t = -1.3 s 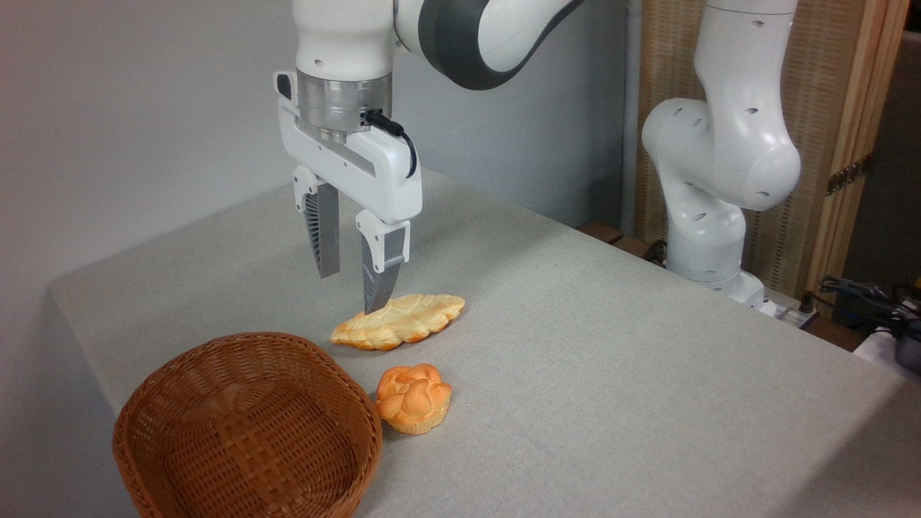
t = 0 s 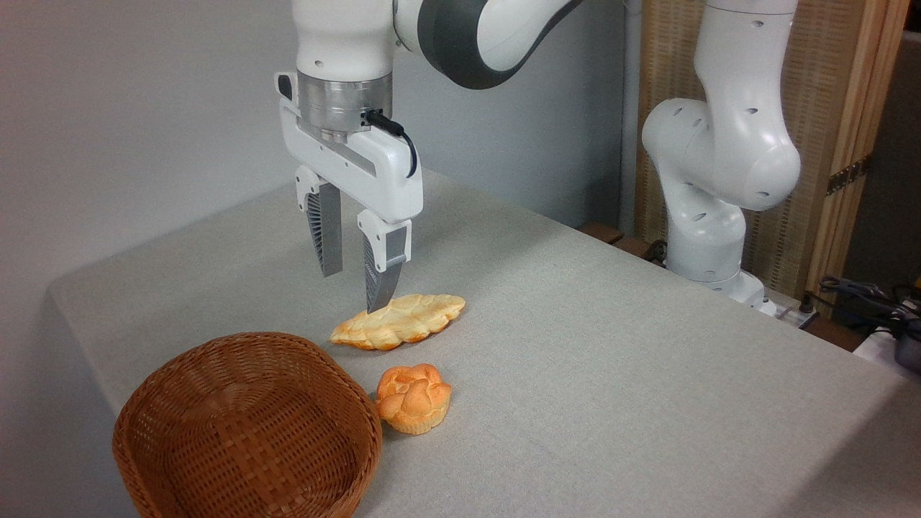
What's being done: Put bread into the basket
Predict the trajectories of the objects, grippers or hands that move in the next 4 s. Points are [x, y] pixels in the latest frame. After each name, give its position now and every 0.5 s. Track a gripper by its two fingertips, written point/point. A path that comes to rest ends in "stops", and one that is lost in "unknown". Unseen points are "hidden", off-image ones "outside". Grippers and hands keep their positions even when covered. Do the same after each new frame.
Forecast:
round orange bread roll: [413, 399] [413, 399] [413, 399] [413, 399] [403, 387] [395, 376] [398, 371] [368, 348] [319, 318]
robot gripper: [331, 275]/[373, 312] [341, 275]/[384, 311] [368, 299]/[409, 334] [394, 367]/[440, 404] [391, 371]/[437, 412] [390, 372]/[434, 414] [395, 365]/[430, 399] [368, 341]/[396, 372] [322, 312]/[350, 344]

